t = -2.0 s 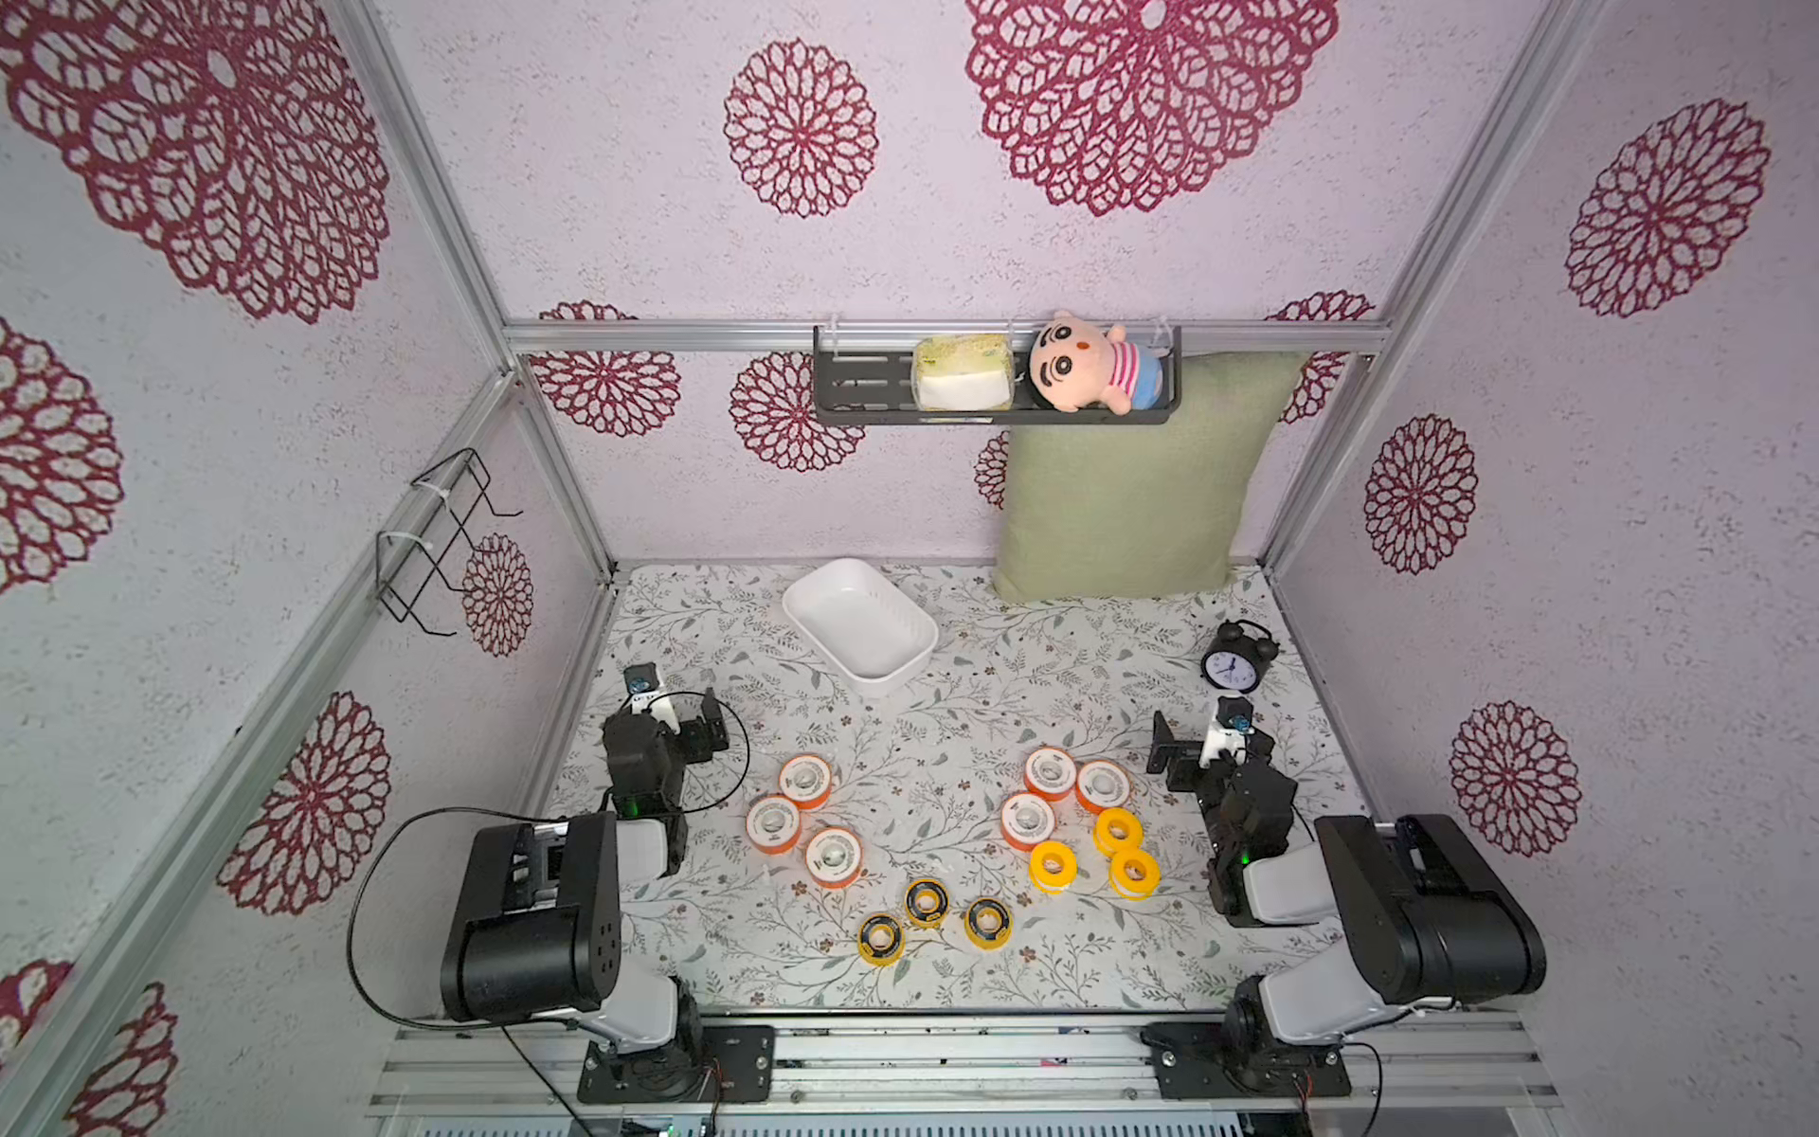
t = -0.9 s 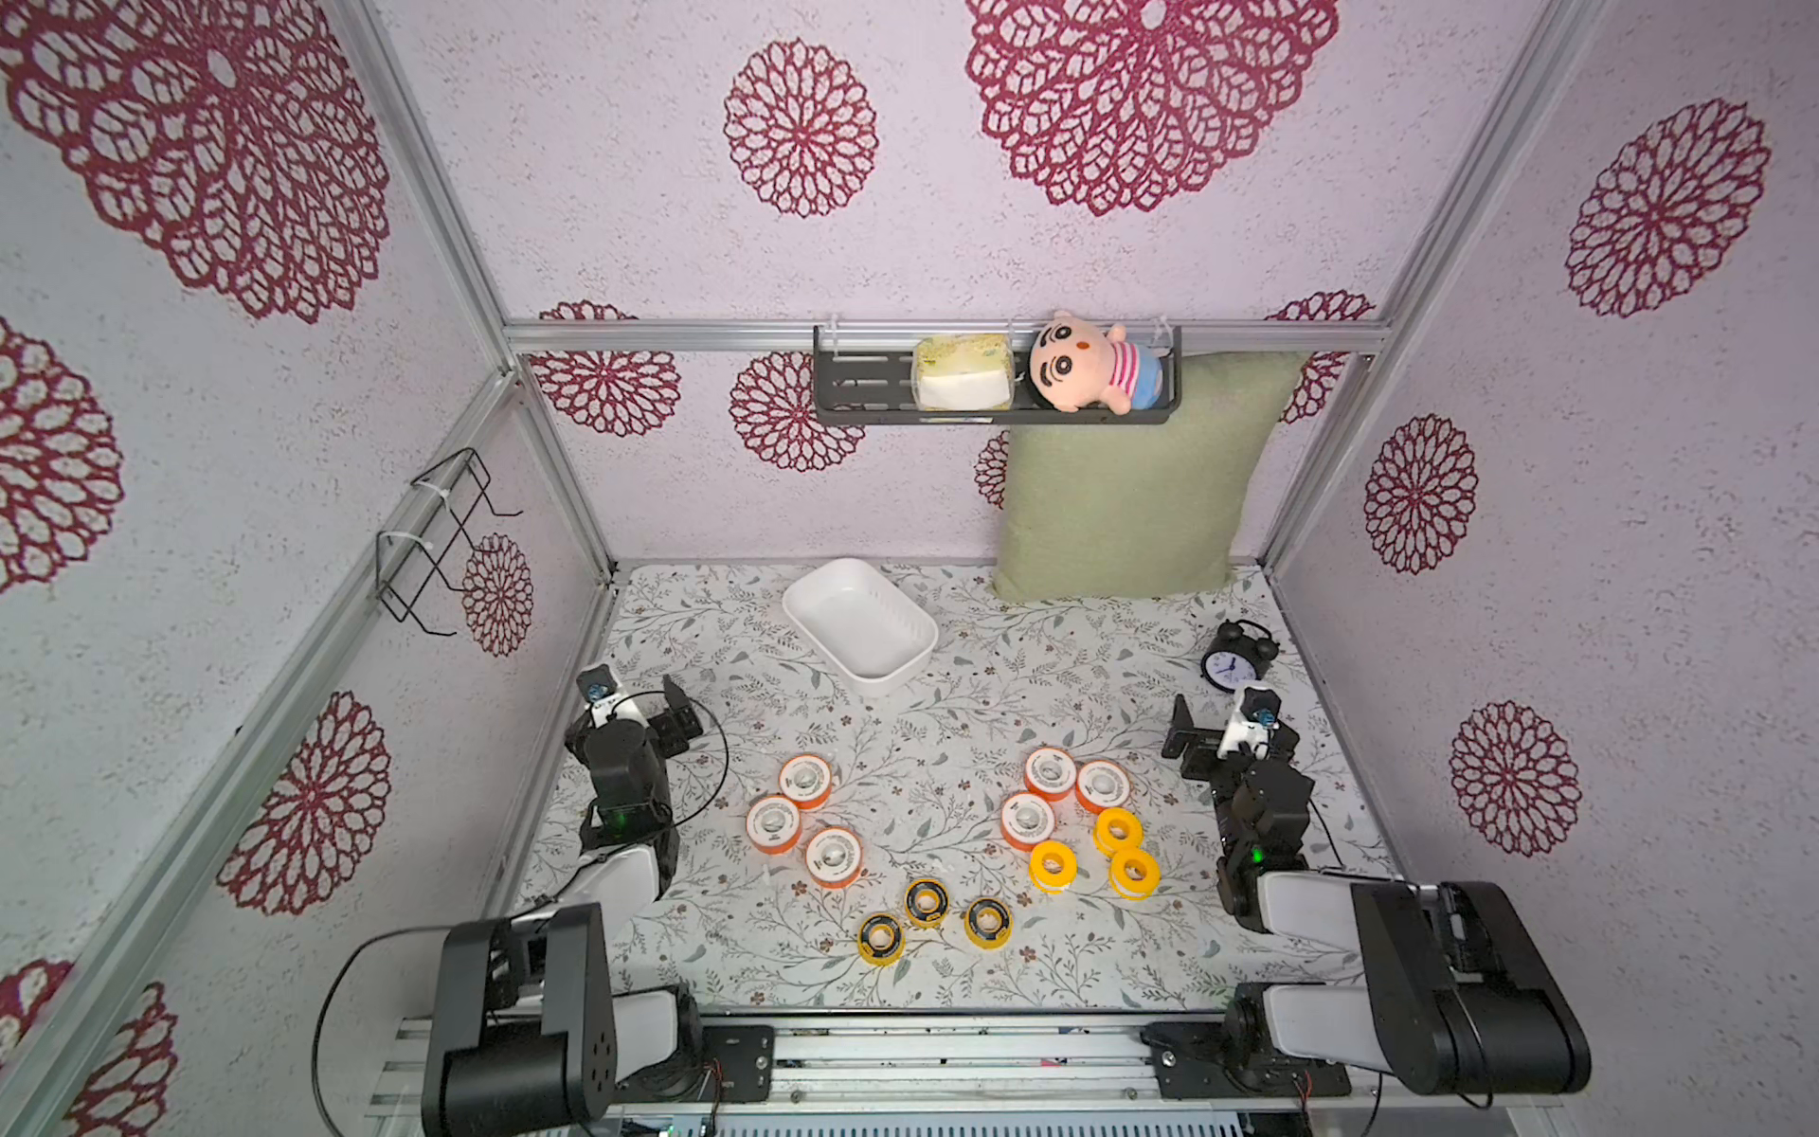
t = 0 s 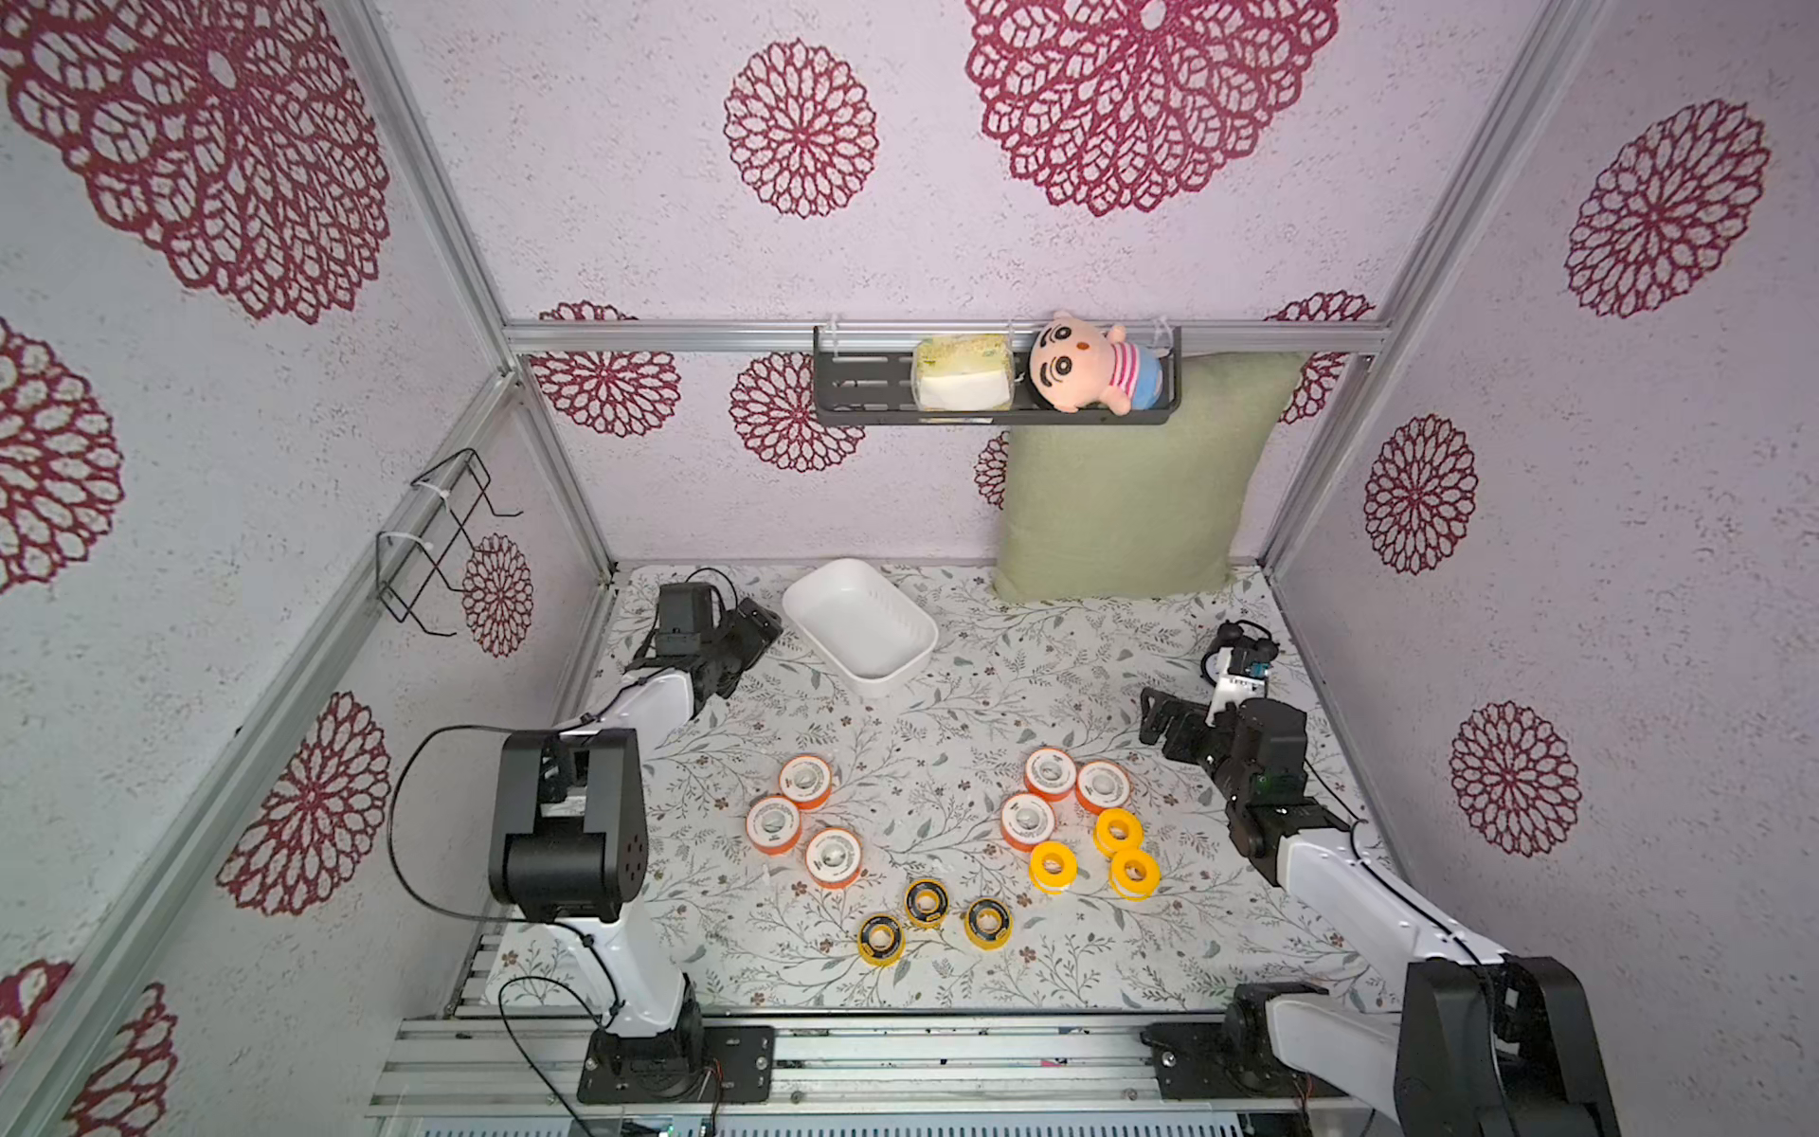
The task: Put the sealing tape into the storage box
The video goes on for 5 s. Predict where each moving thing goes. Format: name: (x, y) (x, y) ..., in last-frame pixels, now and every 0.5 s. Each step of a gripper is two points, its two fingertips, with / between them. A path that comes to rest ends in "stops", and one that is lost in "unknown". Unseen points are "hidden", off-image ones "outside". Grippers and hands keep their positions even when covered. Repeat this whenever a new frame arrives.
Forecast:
white storage box: (858, 623) (858, 623) (870, 628) (890, 648) (920, 691) (925, 717) (934, 734) stops
robot's left gripper: (747, 659)/(780, 618) (789, 649)/(814, 625) (806, 645)/(823, 631) (836, 652)/(840, 650) (865, 688)/(870, 687) (874, 720)/(879, 719) (865, 729)/(892, 724) (802, 682)/(841, 674) (734, 694)/(775, 682) stops
robot's right gripper: (1144, 693)/(1209, 708) (1138, 697)/(1202, 711) (1139, 695)/(1203, 709) (1139, 694)/(1203, 708) (1134, 701)/(1197, 713) (1120, 715)/(1183, 723) (1091, 719)/(1154, 719) (1036, 733)/(1087, 720) (1014, 760)/(1044, 752) stops

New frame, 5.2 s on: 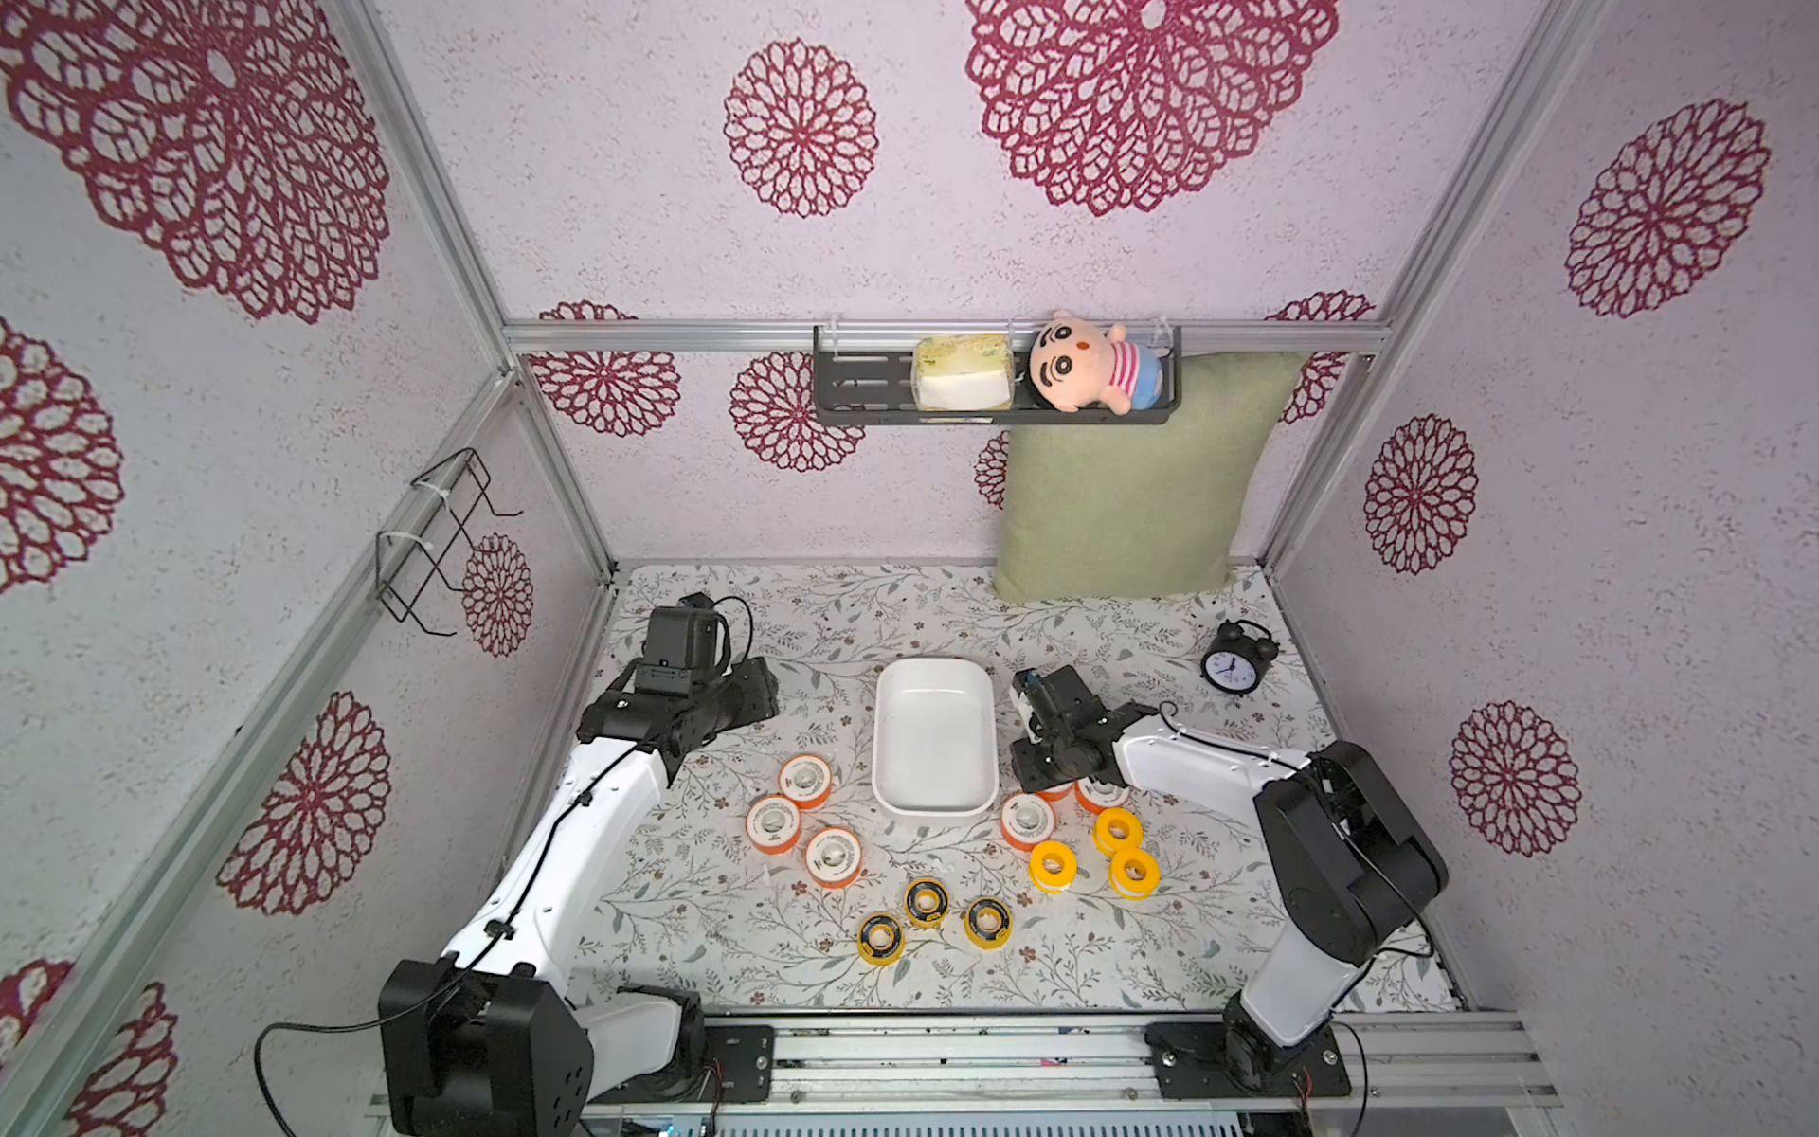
orange and white tape roll: (1049, 770) (1049, 770) (1049, 770) hidden hidden hidden (979, 674) hidden hidden hidden (961, 711)
robot's right gripper: (1015, 771)/(1039, 764) (1019, 774)/(1045, 766) (1024, 776)/(1045, 770) (1023, 775)/(1046, 768) (1025, 761)/(1042, 756) (1013, 700)/(1029, 698) (961, 677)/(975, 673) (932, 707)/(946, 701) stops

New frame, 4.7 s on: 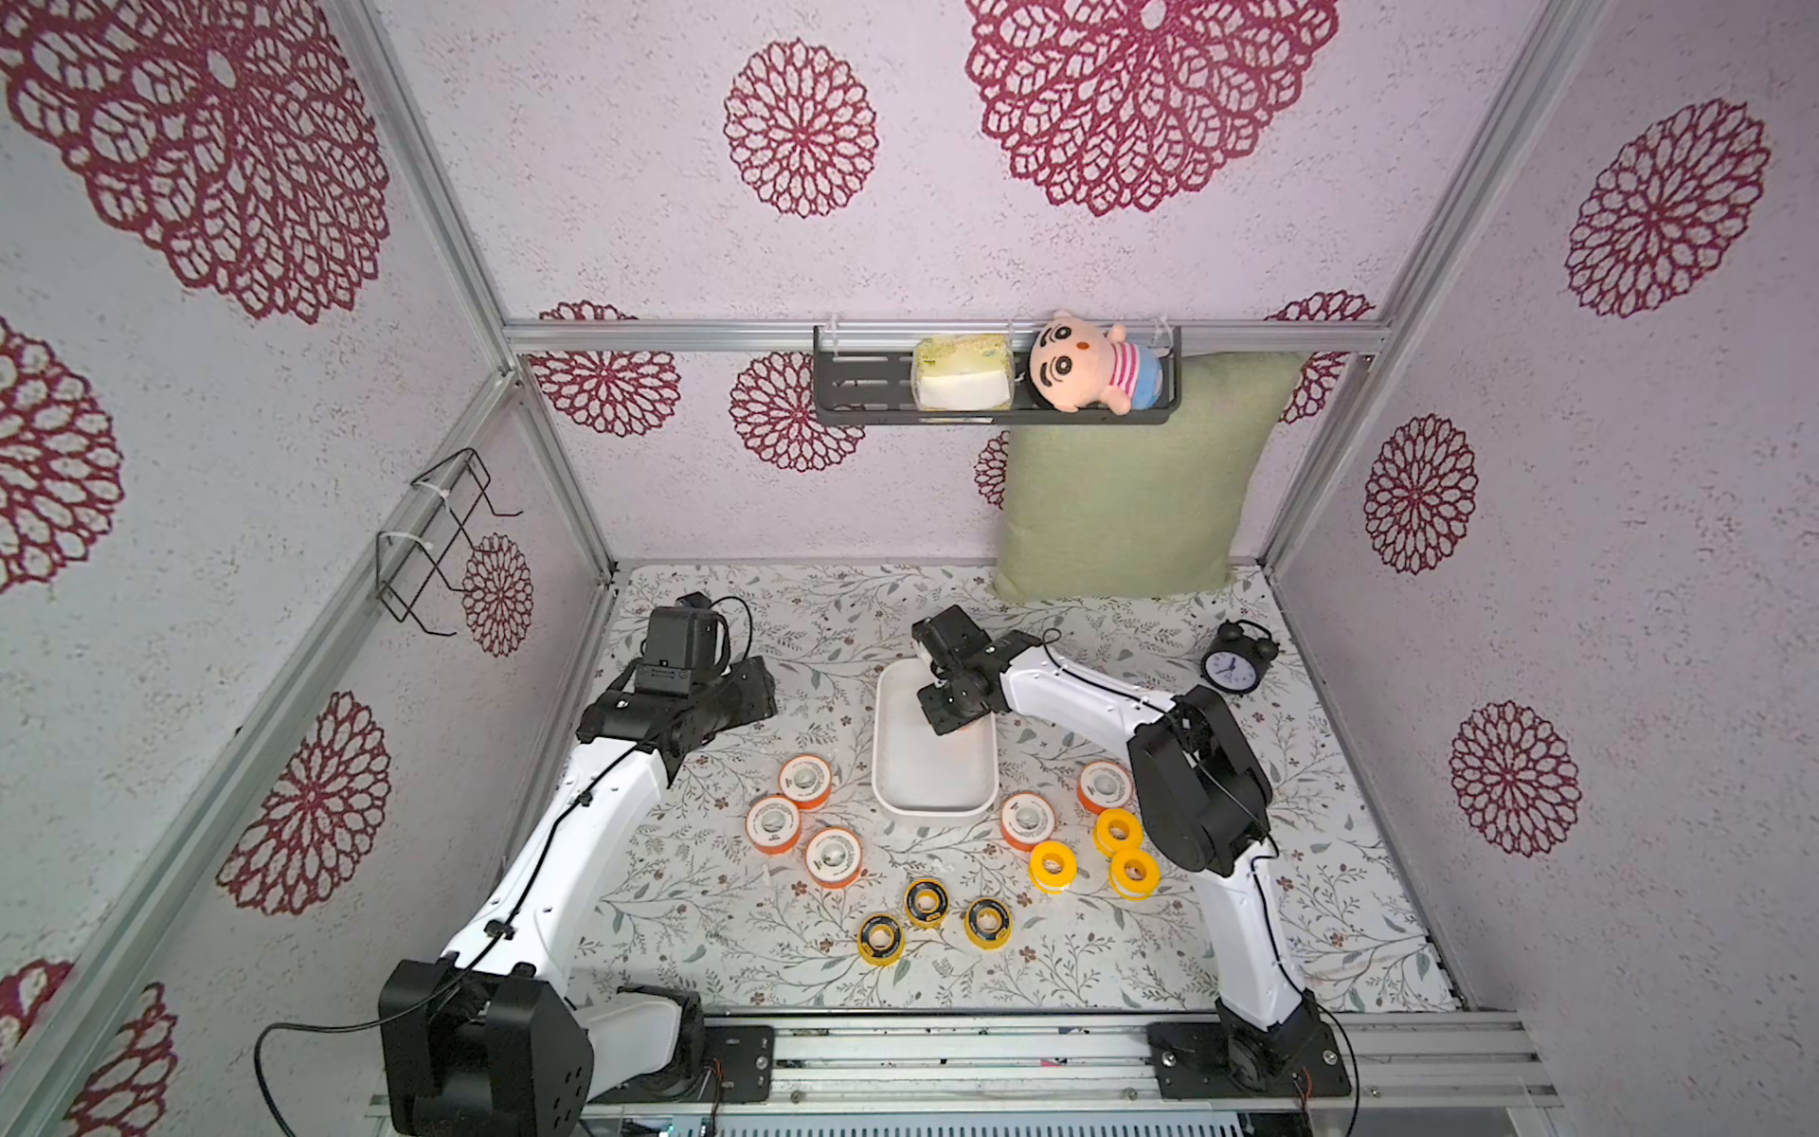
orange and white tape roll: (804, 779) (804, 779) (804, 779) (804, 779) (804, 779) (804, 779) (804, 779) (804, 779) (796, 758) (857, 705) (918, 721)
robot's left gripper: (731, 695)/(773, 683) (730, 695)/(773, 683) (730, 695)/(773, 683) (726, 701)/(769, 688) (743, 759)/(784, 746) (765, 775)/(803, 768) (771, 778)/(804, 772) (780, 786)/(804, 782) (773, 768)/(792, 765) (824, 697)/(844, 696) (904, 723)/(923, 724)
robot's right gripper: (939, 712)/(953, 705) (936, 714)/(956, 704) (935, 713)/(962, 701) (991, 665)/(1020, 659) (1031, 692)/(1059, 690) (1039, 692)/(1067, 691) (1044, 693)/(1072, 693) (1045, 694)/(1073, 694) (1045, 694)/(1073, 694) (1027, 718)/(1053, 718) (1002, 731)/(1023, 731)

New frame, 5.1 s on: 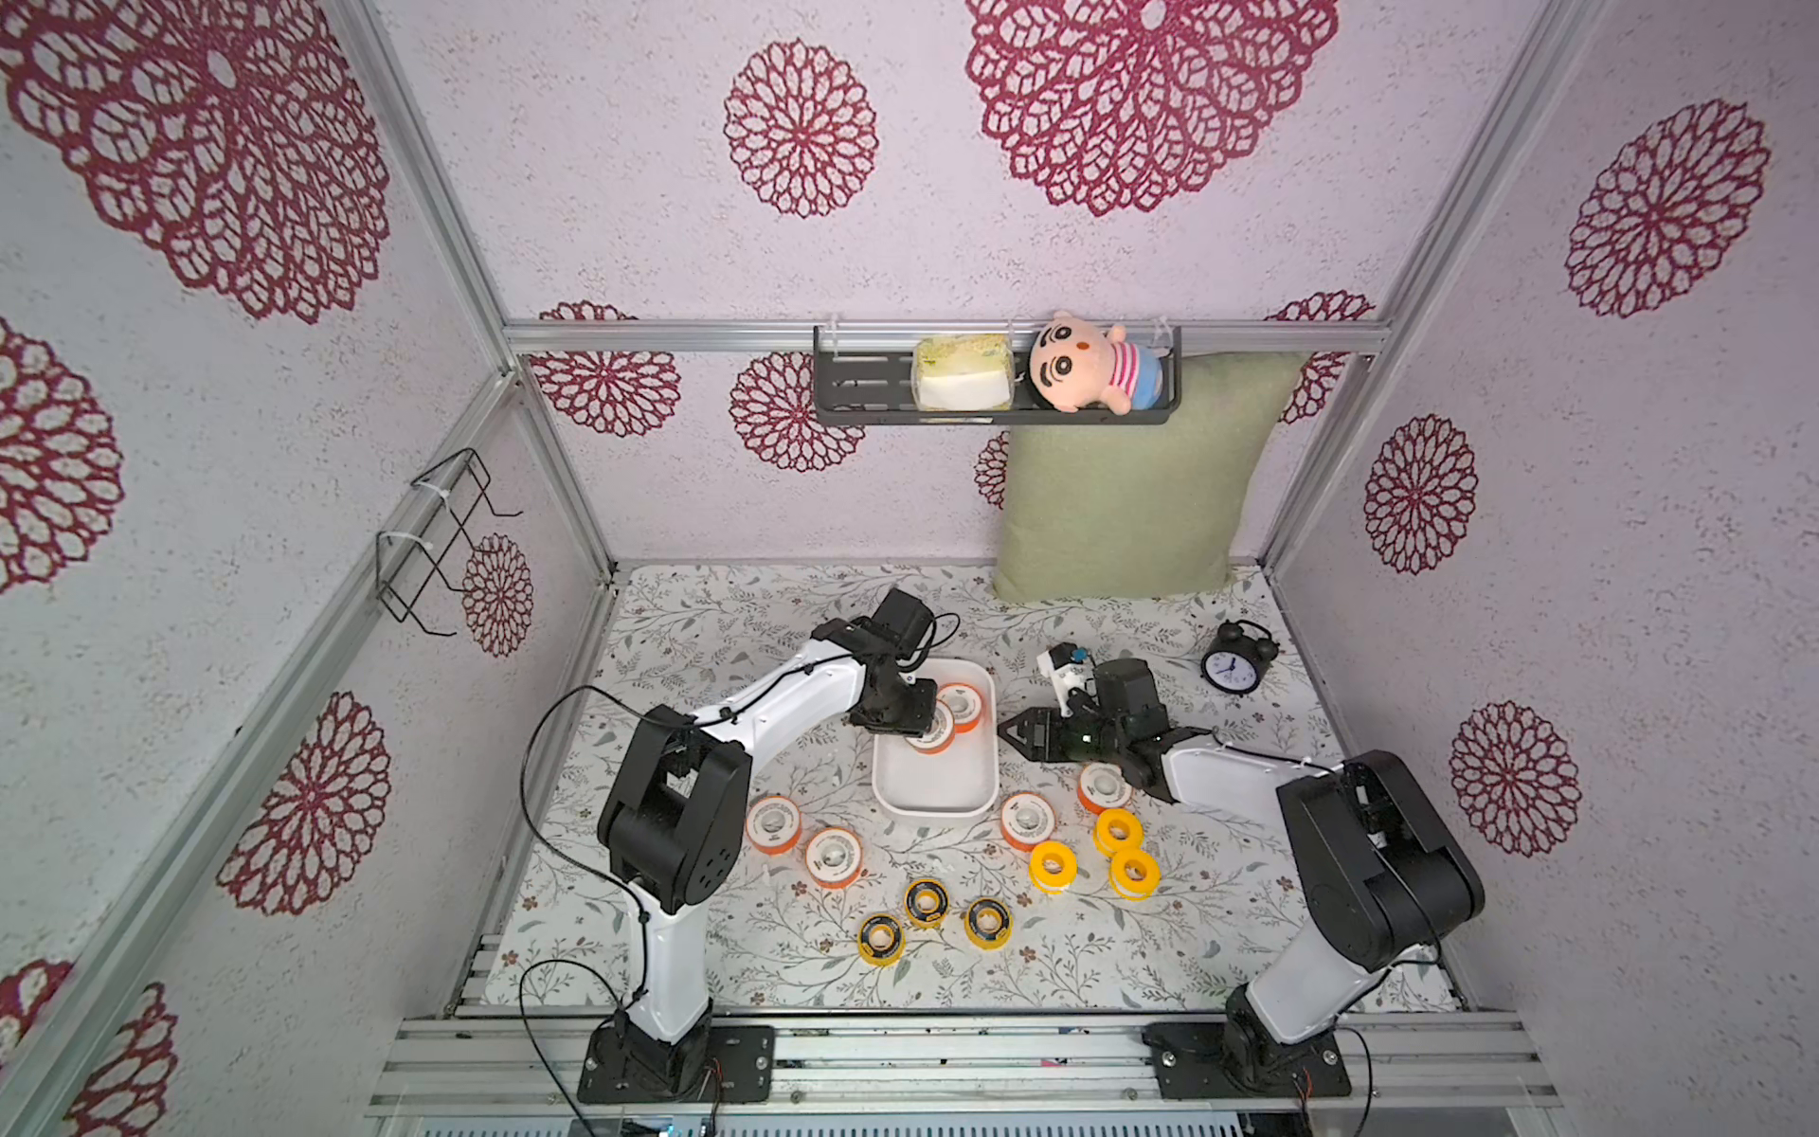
orange and white tape roll: (929, 728) (936, 737) (944, 746) stops
robot's left gripper: (907, 727)/(926, 728) (917, 746)/(935, 748) (926, 747)/(943, 748) (926, 748)/(952, 751) (932, 751)/(959, 754) (935, 750)/(967, 753) (921, 730)/(960, 736) (840, 699)/(883, 703) (771, 681)/(818, 678) stops
robot's right gripper: (999, 729)/(1018, 730) (992, 715)/(1008, 716) (990, 717)/(1003, 718) (989, 714)/(1000, 715) (989, 715)/(1000, 716) (990, 715)/(1001, 716) (1014, 692)/(1035, 693) (1058, 749)/(1083, 749) (1067, 778)/(1097, 777) stops

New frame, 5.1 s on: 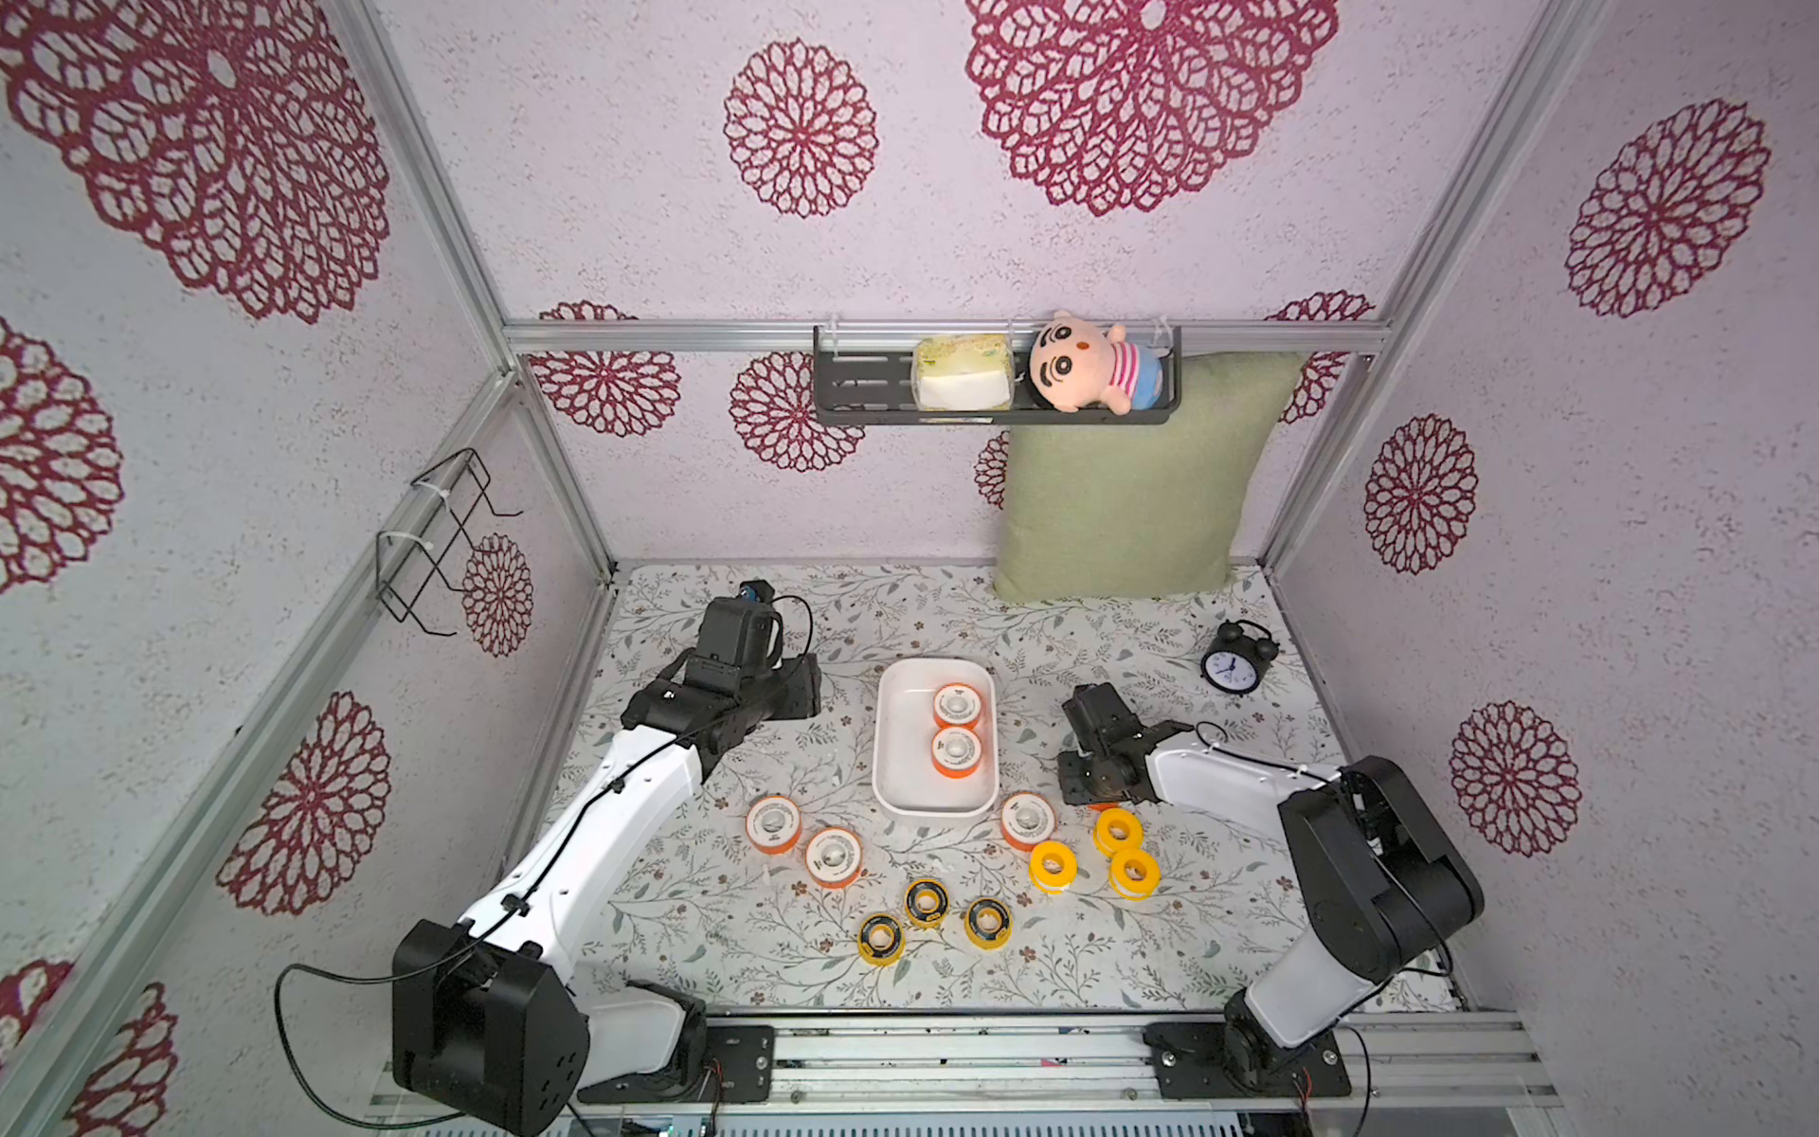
orange and white tape roll: (1103, 785) hidden (1003, 715) (957, 737) (935, 775) (947, 785) hidden hidden (956, 791) stops
robot's right gripper: (1072, 784)/(1094, 782) (1050, 747)/(1068, 745) (989, 712)/(1002, 709) (926, 740)/(939, 735) (917, 784)/(930, 777) (930, 804)/(944, 796) (935, 805)/(950, 797) (937, 806)/(958, 793) (928, 792)/(950, 779) (908, 779)/(913, 776) (913, 789)/(920, 785)

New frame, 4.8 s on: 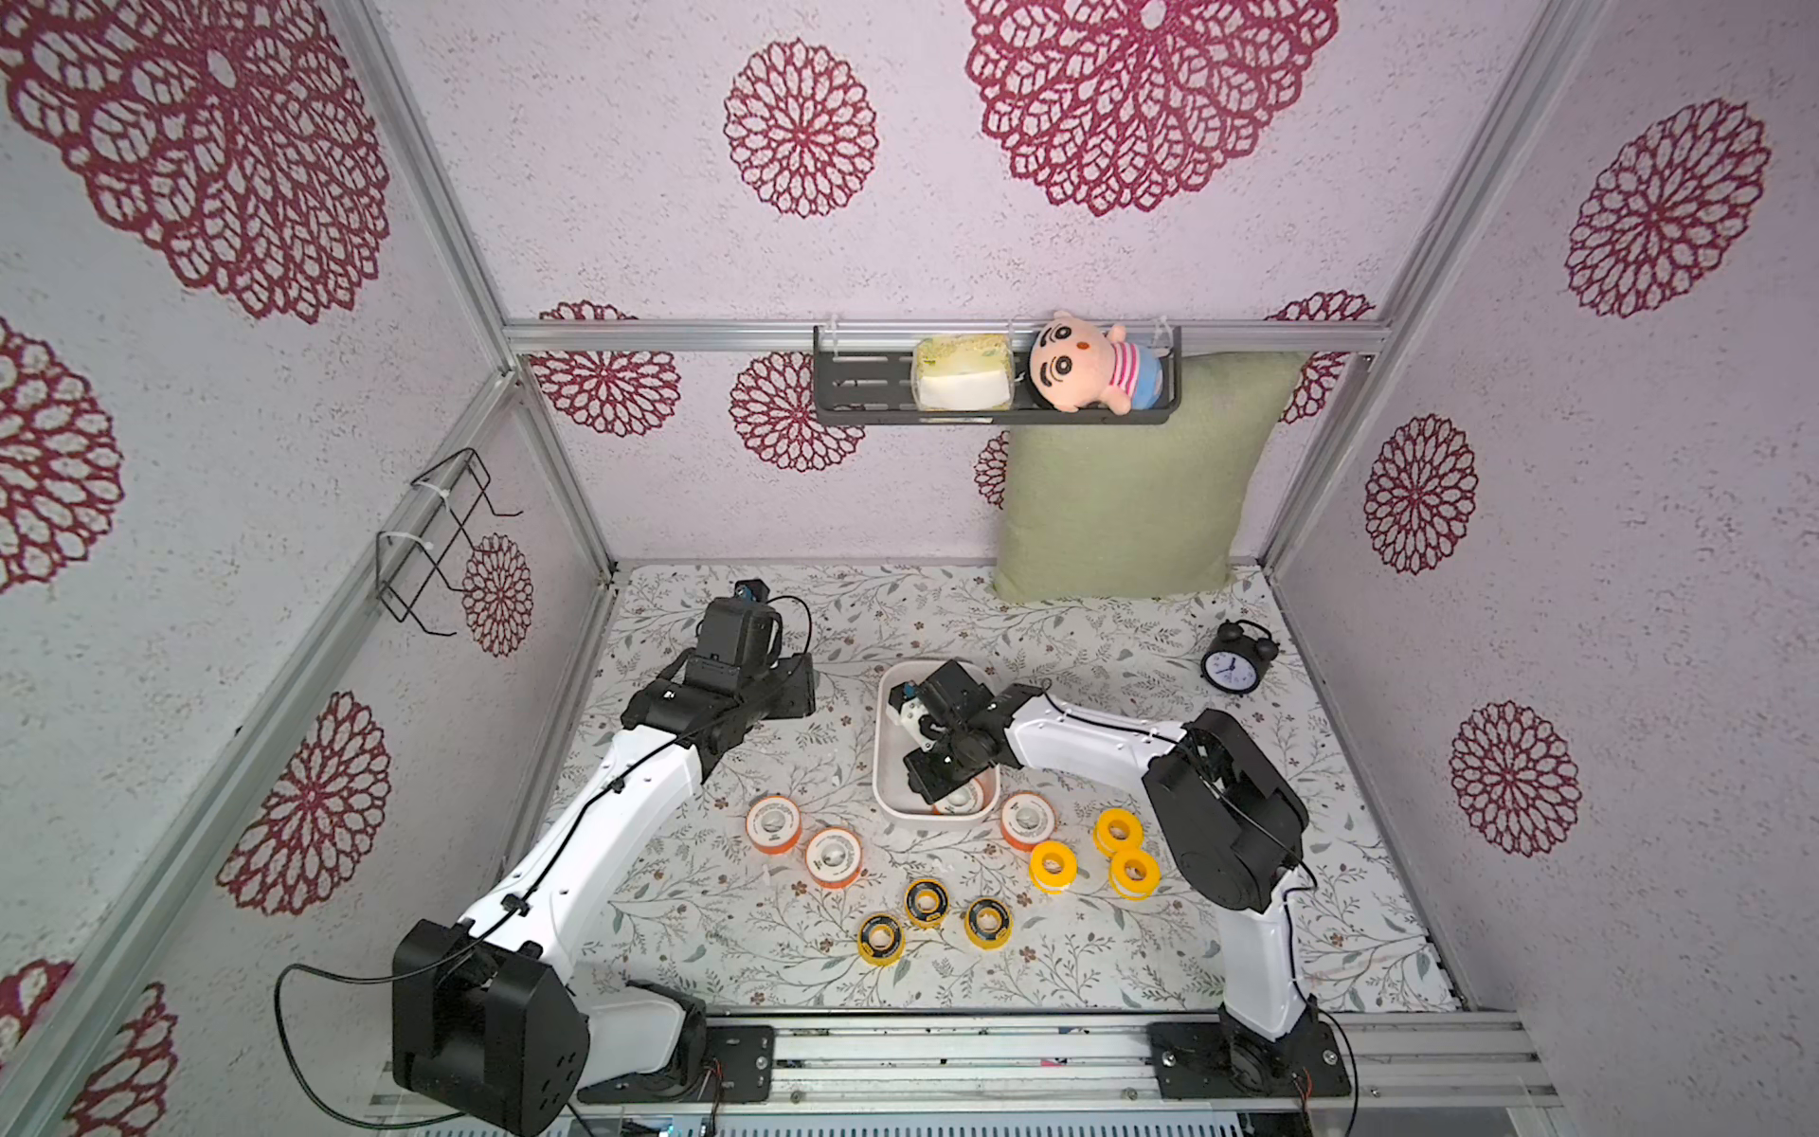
robot's left gripper: (762, 677)/(810, 675) (762, 677)/(810, 675) (758, 687)/(807, 683) (767, 742)/(813, 733) (839, 834)/(892, 836) (866, 888)/(933, 915) (855, 914)/(922, 943) (854, 927)/(909, 950) (856, 931)/(901, 950) (850, 916)/(893, 932) (840, 743)/(885, 746)
robot's right gripper: (911, 787)/(917, 784) (913, 789)/(921, 784) (925, 738)/(937, 733) (1024, 715)/(1038, 714) (1037, 720)/(1051, 719) (1035, 723)/(1049, 722) (1036, 727)/(1050, 726) (1036, 727)/(1050, 726) (1036, 727)/(1050, 726) (1025, 733)/(1040, 732) (1005, 719)/(1019, 719)

